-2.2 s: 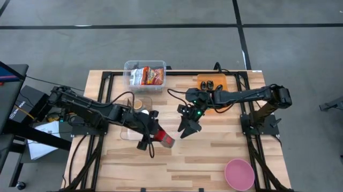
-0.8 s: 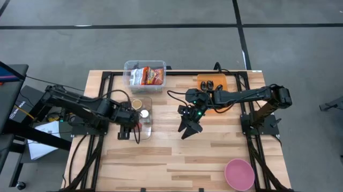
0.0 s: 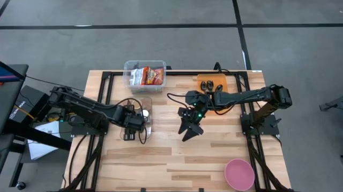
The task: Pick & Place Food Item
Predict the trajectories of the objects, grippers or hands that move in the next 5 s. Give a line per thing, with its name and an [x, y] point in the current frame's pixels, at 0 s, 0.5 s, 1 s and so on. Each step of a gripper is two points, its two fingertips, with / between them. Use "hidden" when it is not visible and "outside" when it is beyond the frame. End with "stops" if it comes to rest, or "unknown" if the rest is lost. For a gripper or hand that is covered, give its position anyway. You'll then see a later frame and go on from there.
robot's left gripper: [134, 120]/[134, 127] [134, 118]/[134, 126] [136, 116]/[136, 123] [137, 116]/[137, 124] [134, 116]/[134, 125] [135, 111]/[136, 121] [138, 108]/[139, 117] [139, 109]/[139, 111] [139, 113]/[139, 113] [136, 116]/[136, 116] [136, 118]/[136, 118]
robot's right gripper: [182, 141]/[179, 134] [183, 141]/[179, 134] [183, 141]/[179, 134] [183, 141]/[179, 134] [183, 141]/[179, 134] [183, 140]/[179, 134] [183, 139]/[179, 133] [179, 125]/[178, 117] [193, 116]/[193, 114] [200, 109]/[200, 109] [201, 107]/[201, 107]

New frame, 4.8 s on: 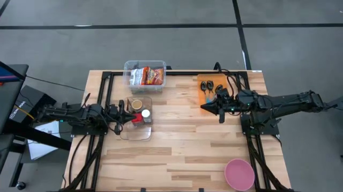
robot's right gripper: [201, 107]/[201, 107] [201, 109]/[201, 109] [200, 103]/[200, 103] [208, 110]/[208, 110] [216, 114]/[216, 114] [216, 111]/[216, 111] stops

